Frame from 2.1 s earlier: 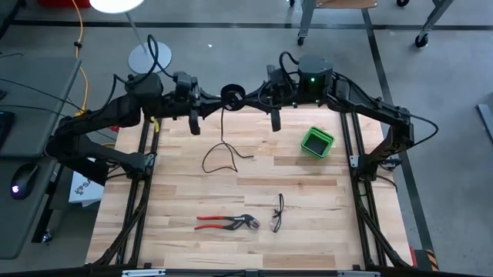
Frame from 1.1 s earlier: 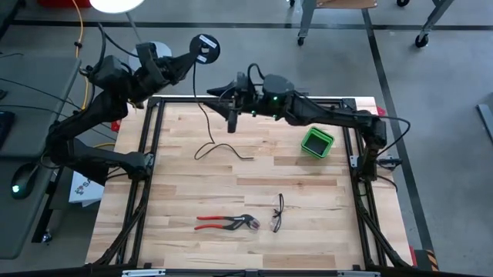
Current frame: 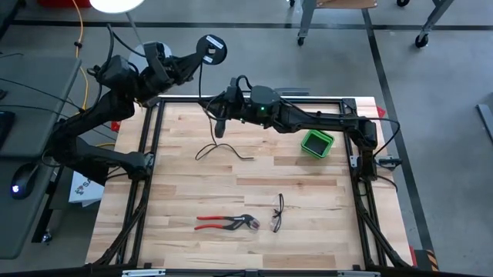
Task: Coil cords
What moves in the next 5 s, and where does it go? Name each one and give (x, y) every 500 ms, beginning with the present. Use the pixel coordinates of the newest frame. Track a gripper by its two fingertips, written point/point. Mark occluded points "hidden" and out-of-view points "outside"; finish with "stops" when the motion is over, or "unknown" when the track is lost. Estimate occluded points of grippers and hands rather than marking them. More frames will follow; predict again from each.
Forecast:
black wire spool: (211, 49) (198, 51) (198, 76) (215, 96) (237, 96) (249, 80) (243, 59) (236, 47) (236, 49) (236, 45) (230, 37)
black cord: (213, 131) (217, 125) (227, 127) (233, 133) (230, 134) (230, 130) (242, 118) (243, 110) (231, 116) (228, 116) (233, 116)
robot's left gripper: (205, 53)/(205, 53) (195, 53)/(195, 53) (184, 74)/(184, 74) (209, 95)/(209, 95) (229, 98)/(229, 98) (243, 79)/(243, 79) (228, 48)/(228, 48) (226, 50)/(225, 50) (227, 52)/(227, 52) (227, 51)/(227, 51) (223, 40)/(223, 40)
robot's right gripper: (198, 102)/(199, 100) (205, 109)/(205, 109) (229, 107)/(229, 107) (235, 94)/(235, 94) (236, 78)/(236, 78) (232, 77)/(232, 76) (231, 81)/(231, 81) (231, 86)/(232, 78) (225, 83)/(230, 72) (221, 85)/(223, 80) (224, 104)/(224, 104)

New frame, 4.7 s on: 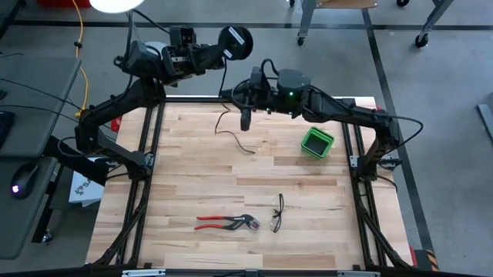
black wire spool: (236, 42) (226, 33) (216, 39) (211, 49) (216, 50) (223, 49) (225, 48) (227, 48) (225, 45) (209, 41) (210, 63)
black cord: (228, 113) (237, 118) (237, 123) (230, 127) (222, 128) (222, 129) (224, 129) (223, 128) (224, 127) (228, 124) (238, 129)
robot's left gripper: (227, 46)/(226, 46) (218, 38)/(217, 38) (218, 43)/(218, 43) (198, 58)/(198, 58) (203, 52)/(203, 52) (218, 53)/(218, 53) (216, 51)/(216, 51) (217, 50)/(217, 50) (219, 50)/(219, 50) (202, 46)/(202, 46) (197, 53)/(197, 53)
robot's right gripper: (219, 94)/(220, 94) (231, 105)/(231, 105) (241, 104)/(241, 104) (255, 95)/(255, 95) (243, 90)/(243, 86) (216, 99)/(219, 88) (213, 99)/(216, 89) (213, 96)/(214, 91) (212, 95)/(212, 95) (228, 111)/(228, 111) (245, 108)/(245, 108)

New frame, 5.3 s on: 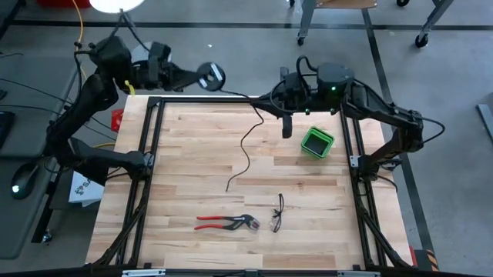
black wire spool: (210, 77) (225, 105) (251, 103) (255, 78) (253, 50) (247, 42) (247, 39) (237, 34) (226, 29) (220, 43) (225, 81)
black cord: (244, 132) (251, 130) (248, 138) (244, 130) (240, 119) (237, 99) (235, 104) (242, 102) (250, 100) (257, 101) (263, 108)
robot's left gripper: (203, 77)/(203, 77) (215, 102)/(215, 102) (244, 103)/(244, 103) (257, 80)/(257, 80) (244, 53)/(244, 53) (237, 44)/(237, 44) (237, 42)/(236, 42) (237, 41)/(237, 41) (226, 30)/(225, 30) (210, 37)/(210, 37) (215, 83)/(215, 83)
robot's right gripper: (250, 103)/(250, 103) (254, 90)/(254, 90) (246, 86)/(246, 86) (245, 90)/(245, 90) (245, 94)/(245, 93) (243, 89)/(244, 79) (224, 82)/(230, 70) (223, 84)/(225, 80) (231, 90)/(231, 90) (248, 95)/(248, 95) (257, 88)/(257, 88)

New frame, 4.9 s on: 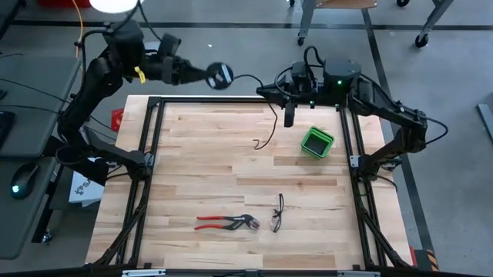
black wire spool: (220, 76) (246, 102) (273, 96) (274, 64) (264, 39) (257, 32) (255, 29) (253, 25) (238, 10) (224, 31) (222, 66)
black cord: (262, 107) (270, 114) (269, 125) (264, 119) (251, 111) (244, 100) (243, 103) (242, 104) (247, 97) (257, 103) (265, 105)
robot's left gripper: (212, 76)/(212, 76) (237, 98)/(237, 98) (264, 94)/(264, 94) (269, 65)/(269, 65) (253, 41)/(253, 41) (247, 35)/(246, 35) (245, 33)/(244, 33) (244, 31)/(244, 31) (225, 8)/(225, 8) (217, 31)/(217, 31) (211, 65)/(211, 65)
robot's right gripper: (257, 91)/(257, 91) (257, 88)/(257, 88) (256, 88)/(256, 88) (256, 87)/(256, 87) (255, 87)/(257, 78) (244, 77)/(249, 68) (234, 82)/(238, 73) (233, 80)/(233, 79) (240, 93)/(240, 93) (255, 96)/(255, 96) (264, 89)/(264, 89)

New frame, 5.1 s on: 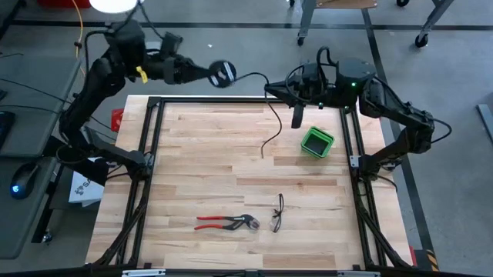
black wire spool: (222, 74) (248, 107) (268, 93) (270, 66) (259, 44) (242, 35) (236, 35) (241, 39) (244, 39) (244, 38) (238, 32)
black cord: (267, 105) (268, 112) (264, 124) (257, 119) (248, 104) (233, 100) (230, 98) (231, 100) (232, 99) (233, 100) (237, 102)
robot's left gripper: (215, 74)/(215, 74) (240, 109)/(240, 109) (264, 93)/(264, 93) (264, 60)/(264, 60) (249, 50)/(249, 50) (227, 38)/(227, 38) (227, 40)/(227, 40) (232, 45)/(232, 45) (234, 44)/(234, 44) (234, 44)/(234, 44) (233, 37)/(233, 37)
robot's right gripper: (265, 87)/(265, 87) (265, 85)/(265, 85) (259, 88)/(259, 88) (256, 98)/(256, 98) (252, 100)/(253, 92) (234, 95)/(239, 83) (227, 97)/(231, 85) (242, 93)/(244, 82) (231, 96)/(234, 87) (231, 95)/(232, 91) (235, 101)/(235, 101)

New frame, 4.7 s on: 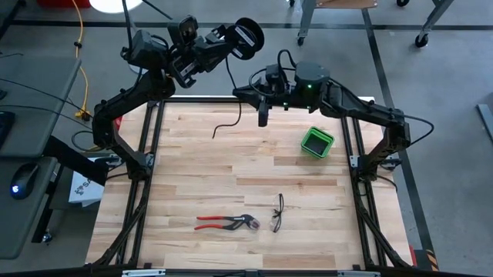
black wire spool: (244, 38) (233, 28) (220, 34) (221, 69) (242, 103) (267, 108) (273, 75) (267, 47) (260, 38) stops
black cord: (233, 102) (239, 102) (247, 100) (258, 99) (260, 103) (251, 118) (251, 114) (252, 82) (233, 70) (233, 73) (234, 77)
robot's left gripper: (234, 43)/(234, 44) (223, 28)/(223, 28) (212, 36)/(212, 36) (212, 71)/(212, 71) (232, 103)/(232, 103) (260, 109)/(260, 109) (266, 77)/(266, 77) (256, 48)/(256, 48) (250, 41)/(250, 41) (249, 42)/(249, 42) (247, 44)/(247, 44)
robot's right gripper: (233, 93)/(233, 92) (241, 104)/(241, 104) (255, 104)/(255, 104) (267, 90)/(267, 90) (268, 85)/(268, 85) (261, 89)/(261, 89) (254, 93)/(254, 93) (253, 90)/(253, 83) (241, 90)/(244, 79) (230, 95)/(234, 83) (221, 97)/(225, 85)

